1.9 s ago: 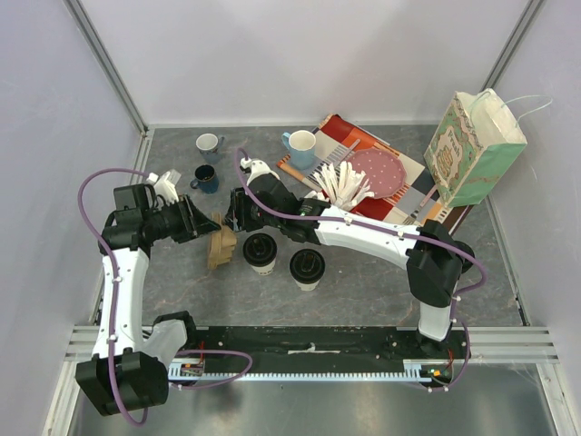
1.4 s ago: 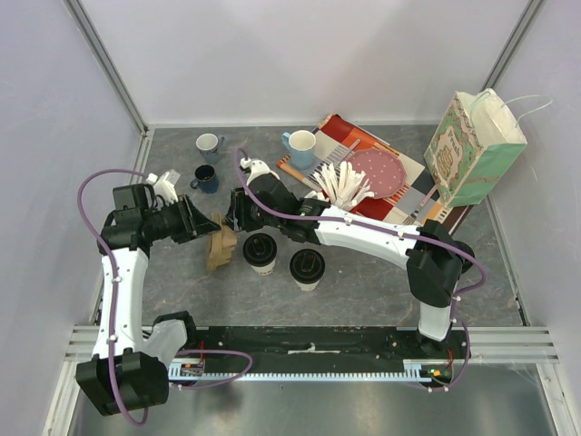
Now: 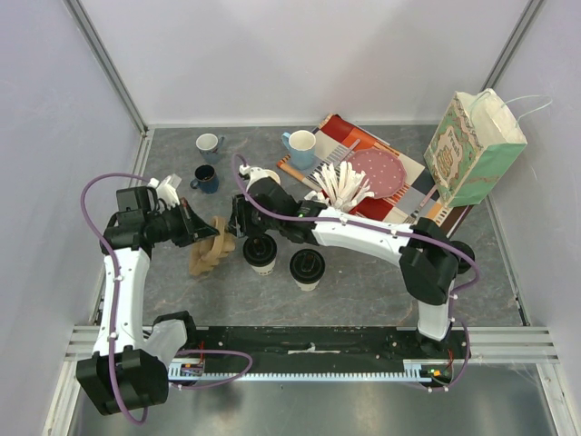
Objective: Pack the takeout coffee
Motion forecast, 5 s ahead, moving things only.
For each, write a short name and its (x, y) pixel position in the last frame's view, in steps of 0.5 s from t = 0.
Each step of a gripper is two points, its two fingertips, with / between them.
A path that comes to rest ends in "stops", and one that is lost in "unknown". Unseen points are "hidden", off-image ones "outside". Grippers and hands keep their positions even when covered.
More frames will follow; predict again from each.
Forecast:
robot's right gripper: (229, 228)/(238, 225) (229, 226)/(238, 224) (227, 233)/(234, 231) (228, 233)/(236, 231) (224, 229)/(232, 230) (225, 230)/(232, 230) (228, 230)/(234, 230) (228, 236)/(233, 236) (226, 240)/(245, 219) (232, 255)/(234, 224) (225, 253)/(227, 227)

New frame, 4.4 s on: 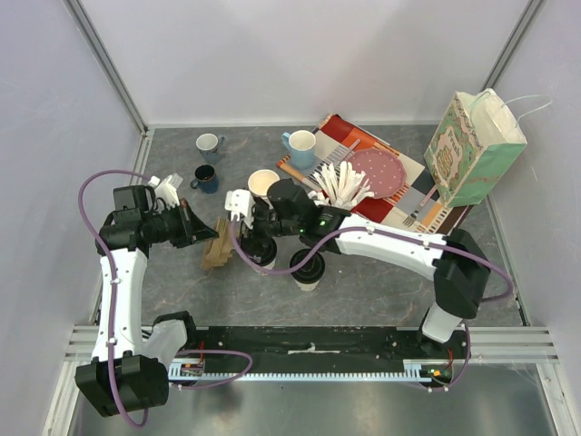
brown cardboard cup carrier: (220, 244) (219, 245) (221, 244) (228, 241) (228, 241) (227, 241) (227, 241) (225, 240) (223, 237) stops
robot's left gripper: (216, 234)/(216, 234) (218, 233)/(218, 233) (214, 230)/(214, 230) (206, 227)/(206, 227) (213, 225)/(224, 223) (223, 226)/(227, 223) (227, 227)/(227, 227) (219, 225)/(219, 225) (213, 225)/(213, 225) (210, 224)/(210, 224) (207, 219)/(207, 219)
robot's right gripper: (232, 250)/(236, 218) (226, 257)/(228, 226) (224, 249)/(227, 223) (231, 246)/(233, 221) (231, 246)/(234, 221) (231, 247)/(233, 222) (231, 247)/(233, 222) (228, 244)/(231, 218) (226, 244)/(229, 218) (222, 246)/(227, 217) (218, 240)/(228, 213)

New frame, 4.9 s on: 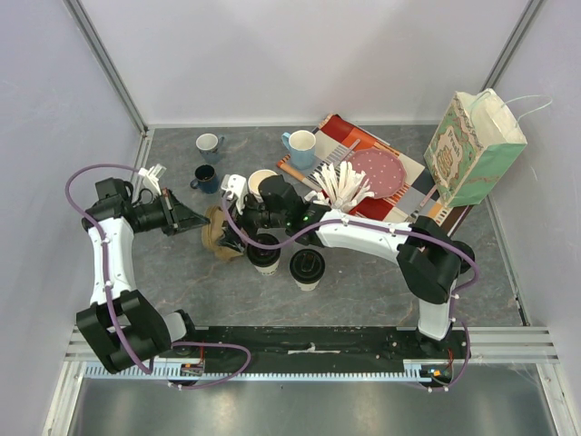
brown cardboard cup carrier: (222, 233) (225, 230) (226, 228) (227, 228) (228, 228) (228, 227) (229, 228) (226, 227) (218, 228) (209, 230) (200, 234)
brown cardboard cup carrier: (219, 233) (221, 229) (223, 227) (223, 227) (223, 227) (223, 226) (223, 226) (219, 226) (211, 225) (203, 228) (197, 231)
robot's left gripper: (208, 220)/(208, 220) (213, 218)/(213, 218) (219, 220)/(219, 220) (220, 220)/(220, 220) (222, 219)/(222, 219) (221, 218)/(221, 218) (221, 219)/(221, 219) (215, 218)/(215, 218) (209, 217)/(209, 217) (203, 212)/(203, 212) (206, 218)/(206, 218)
robot's right gripper: (218, 241)/(228, 213) (225, 200)/(231, 196) (226, 216)/(229, 216) (227, 217)/(230, 217) (226, 216)/(232, 216) (229, 215)/(229, 215) (232, 216)/(232, 216) (239, 220)/(239, 220) (238, 224)/(238, 224) (235, 226)/(236, 226) (220, 229)/(227, 229)

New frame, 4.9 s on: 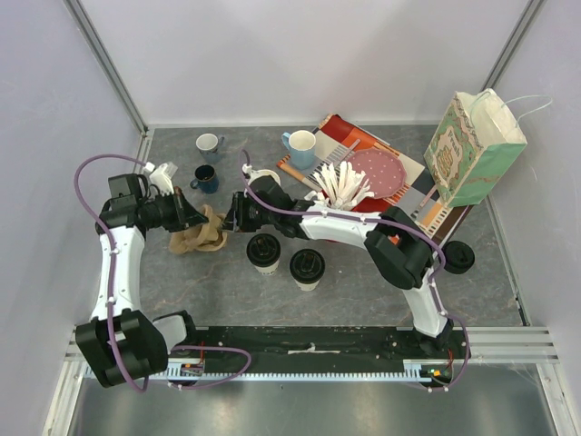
brown cardboard cup carrier: (201, 233) (197, 238) (193, 244) (189, 231) (195, 221) (200, 205) (213, 199) (216, 200) (219, 201) (226, 204) (235, 210)
brown cardboard cup carrier: (197, 230) (194, 237) (192, 244) (188, 230) (193, 219) (193, 201) (197, 195) (195, 196) (194, 198) (189, 202) (173, 207)
robot's left gripper: (207, 219)/(207, 219) (209, 220)/(210, 220) (210, 227)/(220, 225) (209, 224)/(218, 224) (211, 222)/(211, 222) (194, 201)/(194, 201) (186, 199)/(186, 199) (176, 201)/(176, 201) (174, 203)/(174, 203) (164, 207)/(164, 207) (157, 207)/(157, 207)
robot's right gripper: (221, 228)/(227, 228) (225, 234)/(225, 234) (223, 240)/(223, 240) (219, 228)/(219, 228) (222, 223)/(222, 223) (224, 203)/(224, 203) (239, 197)/(239, 197) (244, 198)/(244, 198) (249, 199)/(249, 199) (257, 202)/(257, 202) (259, 210)/(259, 210)

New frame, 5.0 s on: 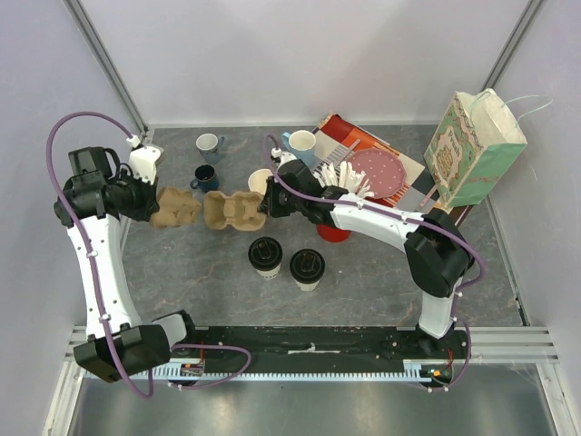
brown cardboard cup carrier: (235, 211) (228, 204) (253, 178) (279, 151) (288, 142) (268, 162) (242, 173) (195, 147) (190, 151) stops
brown cardboard cup carrier: (174, 207) (153, 201) (161, 202) (170, 204) stops
robot's left gripper: (157, 206)/(157, 206) (144, 198)/(144, 199) (158, 204)/(158, 204) (173, 220)/(191, 241) (192, 159)/(212, 181) (207, 161)/(228, 177) (217, 170)/(217, 170) (158, 151)/(158, 151) (158, 157)/(158, 157) stops
robot's right gripper: (260, 210)/(260, 210) (256, 203)/(256, 203) (293, 150)/(293, 150) (325, 139)/(325, 139) (314, 153)/(314, 153) (299, 173)/(299, 173) (290, 178)/(301, 169) (287, 239)/(299, 209) (309, 254)/(315, 241) (309, 254)/(311, 250) (310, 257)/(310, 257)

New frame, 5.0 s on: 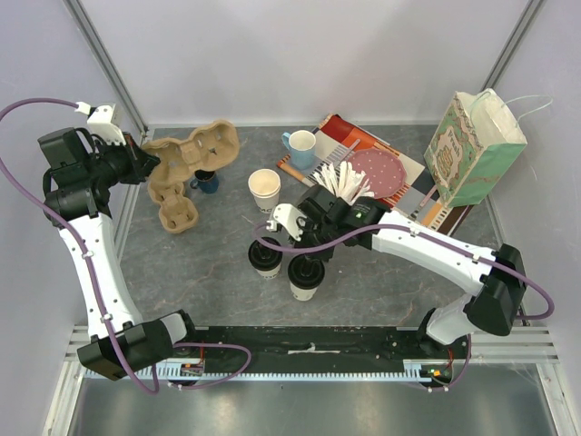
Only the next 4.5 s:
brown cardboard cup carrier: (190, 154) (170, 147) (148, 145) (149, 146) (150, 147) (151, 149) stops
coffee cup with black lid: (265, 257) (265, 257) (265, 257) (265, 257) (265, 257) (265, 257) (265, 257) (265, 257) (272, 244) (285, 219)
coffee cup with black lid: (305, 277) (226, 251) (230, 230) (228, 222) (226, 228) stops
robot's left gripper: (157, 158)/(157, 158) (138, 155)/(138, 155) (116, 155)/(116, 155) (116, 156)/(116, 156) (118, 158)/(118, 158) (120, 158)/(120, 158) stops
robot's right gripper: (309, 257)/(309, 257) (236, 230)/(236, 230) (234, 214)/(234, 214) (236, 206)/(236, 206) (225, 214)/(239, 191) (241, 219)/(242, 200) (261, 245)/(259, 228) (259, 246)/(258, 239) (269, 230)/(269, 230) (291, 199)/(291, 199)

